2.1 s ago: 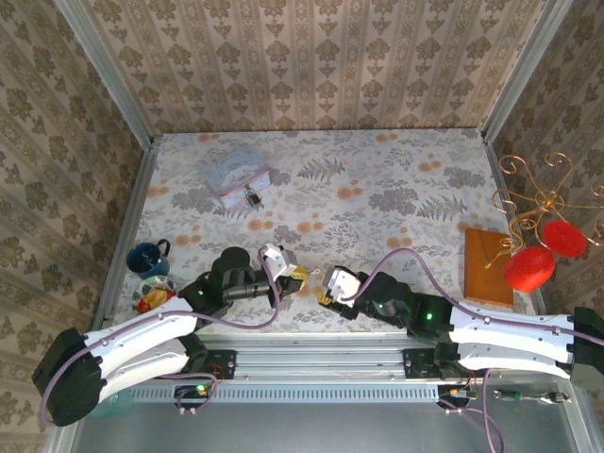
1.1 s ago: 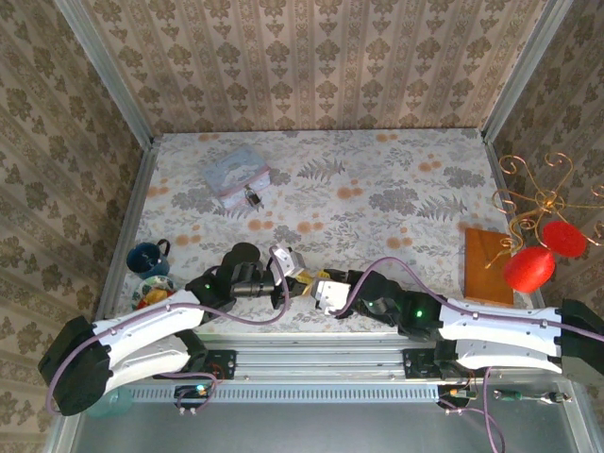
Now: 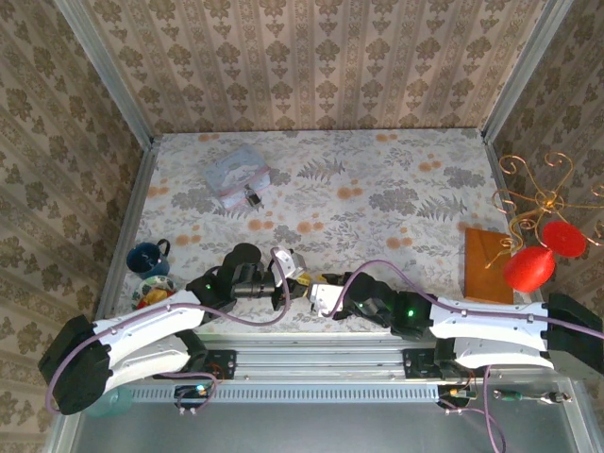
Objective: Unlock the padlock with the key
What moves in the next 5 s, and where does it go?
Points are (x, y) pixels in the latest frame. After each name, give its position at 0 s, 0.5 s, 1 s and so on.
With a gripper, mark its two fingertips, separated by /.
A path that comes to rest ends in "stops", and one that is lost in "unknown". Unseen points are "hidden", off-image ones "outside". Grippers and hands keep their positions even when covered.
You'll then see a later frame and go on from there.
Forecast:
small silver key: (318, 278) (318, 278) (317, 276) (316, 263) (315, 265) (316, 273) (315, 274) (314, 274) (317, 277) (320, 280) (323, 281)
robot's left gripper: (313, 283)/(313, 283) (313, 280)/(313, 281) (312, 277)/(312, 278) (309, 268)/(309, 268) (309, 267)/(309, 267) (311, 275)/(311, 275) (309, 275)/(309, 275) (309, 275)/(309, 275) (312, 281)/(312, 281) stops
robot's right gripper: (317, 285)/(318, 280) (320, 278)/(320, 277) (327, 274)/(335, 262) (327, 287)/(334, 275) (314, 289)/(320, 276) (309, 289)/(315, 275) (315, 283)/(319, 274) (323, 277)/(330, 266) (319, 281)/(326, 269) (320, 275)/(327, 266) (330, 264)/(339, 257)

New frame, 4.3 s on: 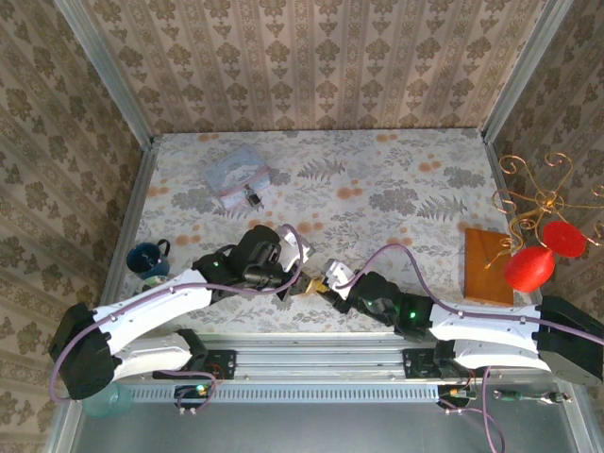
small silver key: (319, 280) (322, 281) (324, 281) (326, 282) (327, 284) (327, 285) (333, 268) (334, 260) (338, 260) (343, 264) (347, 268)
robot's left gripper: (313, 282)/(313, 282) (314, 283)/(314, 284) (315, 281)/(315, 281) (320, 285)/(320, 285) (320, 286)/(320, 286) (320, 286)/(320, 287) (287, 255)/(297, 266) (249, 235)/(263, 237) (236, 227)/(251, 223) (235, 212)/(250, 206) (238, 208)/(252, 202)
robot's right gripper: (318, 280)/(325, 270) (325, 266)/(334, 258) (330, 279)/(338, 269) (329, 286)/(333, 278) (328, 287)/(330, 282) (329, 286)/(329, 285) (338, 267)/(338, 267) (340, 263)/(340, 262) (344, 262)/(344, 262) (345, 271)/(346, 271) (353, 270)/(354, 270)

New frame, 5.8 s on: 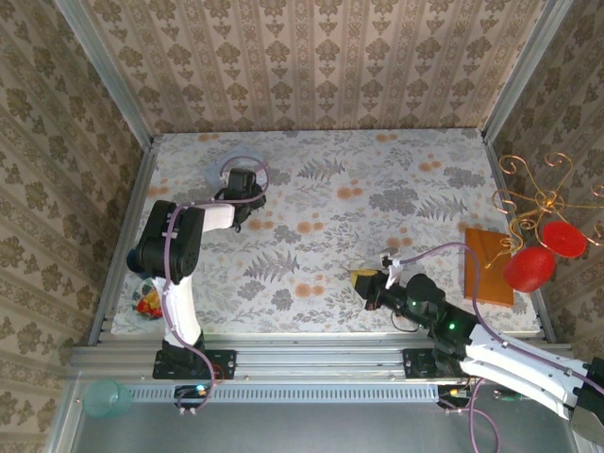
small silver key: (346, 270) (346, 270) (349, 270) (350, 270) (354, 270) (341, 268) (327, 266) (314, 264) (309, 262) (309, 258) (310, 254)
light blue tin box: (236, 176) (235, 174) (234, 173) (235, 173) (242, 190) (256, 199) (271, 209) (286, 218) stops
robot's left gripper: (244, 199)/(257, 193) (247, 194)/(261, 188) (250, 192)/(258, 188) (255, 190)/(257, 188) (255, 219)/(257, 217) (277, 240)/(279, 238) (289, 247)/(290, 245) (300, 248)/(301, 246) (302, 250)/(303, 248) (304, 246)/(305, 244) (305, 245)/(306, 243)
robot's right gripper: (352, 274)/(353, 274) (352, 273)/(353, 273) (354, 273)/(354, 273) (354, 273)/(355, 273) (358, 275)/(359, 275) (356, 283)/(356, 283) (335, 275)/(335, 275) (319, 268)/(319, 269) (311, 266)/(311, 266) (315, 260)/(315, 260) (314, 259)/(314, 259)

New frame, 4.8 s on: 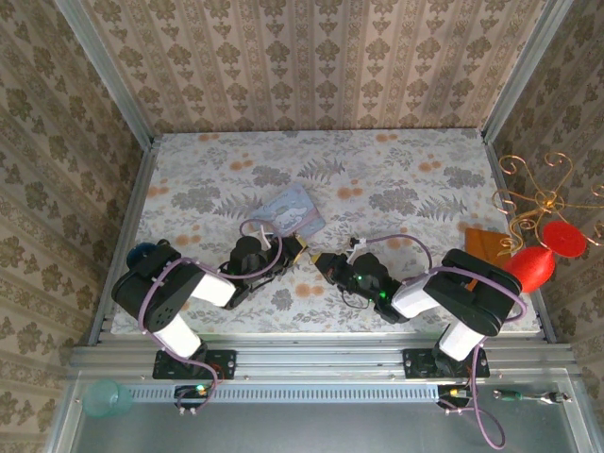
robot's right gripper: (314, 259)/(315, 259) (314, 259)/(314, 259) (315, 256)/(315, 257) (315, 256)/(315, 256) (314, 255)/(314, 255) (314, 254)/(314, 254) (314, 254)/(314, 254) (313, 251)/(313, 252) (310, 250)/(310, 250) (318, 246)/(318, 246) (313, 250)/(313, 251)

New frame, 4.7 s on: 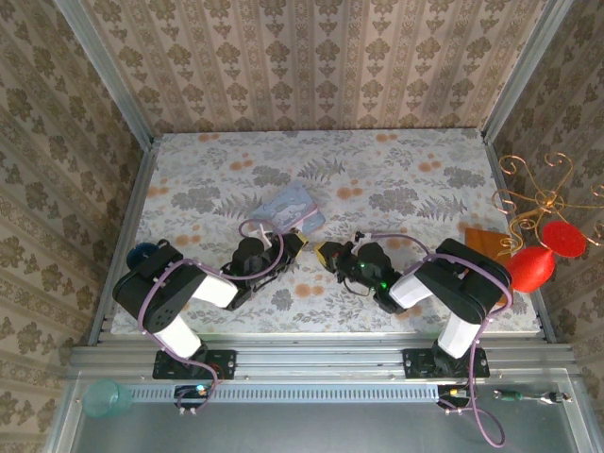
small silver key: (311, 247) (309, 248) (308, 248) (307, 255) (307, 273) (296, 284) (301, 275) (303, 273) (306, 271) (308, 270) (305, 274)
light blue tin box: (289, 215) (292, 218) (295, 220) (296, 226) (293, 235) (296, 240) (298, 242) (301, 243) (304, 243) stops
small black padlock: (301, 237) (302, 238) (303, 239) (299, 243) (291, 251) (293, 254) (297, 258) (302, 259) (305, 259) (307, 258) (304, 262)
robot's left gripper: (305, 241)/(306, 239) (305, 241)/(306, 239) (306, 240)/(307, 238) (299, 247)/(301, 245) (291, 254)/(294, 253) (293, 257)/(296, 256) (298, 262)/(300, 261) (304, 263)/(306, 262) (307, 262)/(309, 261) (308, 260)/(311, 259) (315, 262)/(317, 261)
robot's right gripper: (316, 248)/(316, 249) (311, 250)/(311, 250) (309, 248)/(309, 248) (310, 249)/(315, 255) (309, 276)/(317, 273) (296, 289)/(304, 280) (300, 280)/(308, 272) (305, 277)/(312, 270) (309, 272)/(313, 269) (311, 271)/(313, 269) (317, 275)/(320, 273)

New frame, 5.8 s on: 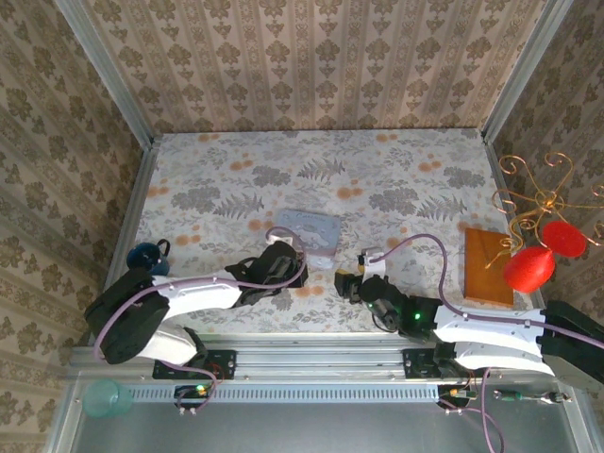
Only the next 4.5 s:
robot's left gripper: (302, 268)/(305, 268) (294, 271)/(300, 272) (274, 251)/(288, 252) (262, 233)/(277, 233) (268, 239)/(282, 239) (275, 245)/(288, 246) stops
robot's right gripper: (340, 270)/(359, 266) (343, 274)/(363, 273) (336, 275)/(356, 274) (314, 278)/(332, 277) (298, 275)/(316, 274) (312, 263)/(328, 263) (307, 275)/(319, 275) (306, 274)/(316, 276) (304, 269)/(310, 271) (307, 271)/(308, 272)

